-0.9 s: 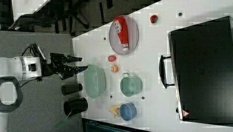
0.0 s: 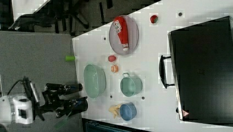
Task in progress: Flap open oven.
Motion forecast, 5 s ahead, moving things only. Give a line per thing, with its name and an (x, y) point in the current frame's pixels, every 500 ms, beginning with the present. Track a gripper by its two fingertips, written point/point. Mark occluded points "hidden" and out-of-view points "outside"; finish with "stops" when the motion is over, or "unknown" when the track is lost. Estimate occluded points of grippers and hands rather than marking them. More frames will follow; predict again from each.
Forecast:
robot gripper: (82, 87)/(82, 102) (94, 87)/(95, 94) (116, 84)/(118, 87) (141, 79)/(142, 81) (152, 77)/(152, 79) (163, 74)/(162, 76) (170, 73)/(168, 74) (167, 73)/(165, 73) (163, 73)/(162, 74) (159, 74)/(158, 75) (151, 74)/(150, 76)

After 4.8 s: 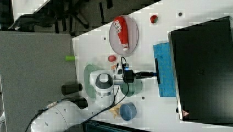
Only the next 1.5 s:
robot gripper: (157, 74)/(156, 75) (141, 75)/(140, 76) (124, 75)/(125, 78) (107, 75)/(109, 79)

